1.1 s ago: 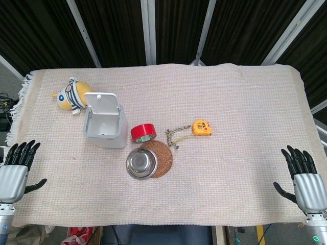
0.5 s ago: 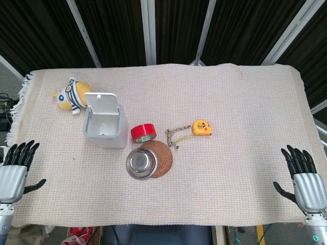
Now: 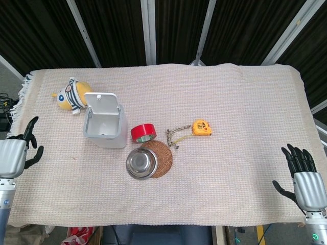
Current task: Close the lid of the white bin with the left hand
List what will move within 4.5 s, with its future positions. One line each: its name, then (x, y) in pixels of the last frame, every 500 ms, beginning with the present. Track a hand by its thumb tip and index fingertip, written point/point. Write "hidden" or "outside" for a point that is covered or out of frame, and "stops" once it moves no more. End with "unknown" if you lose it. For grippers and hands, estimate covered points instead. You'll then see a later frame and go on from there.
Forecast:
white bin lid: (102, 104) (102, 104) (102, 104) (102, 105) (102, 111) (102, 118) stops
left robot hand: (42, 146)/(38, 117) (59, 114)/(65, 89) (80, 101)/(88, 83) (89, 105)/(97, 94) (86, 118)/(96, 109) (84, 131)/(94, 122) (87, 135)/(96, 127) (89, 135)/(98, 126) (88, 135)/(97, 119) (88, 136)/(95, 107)

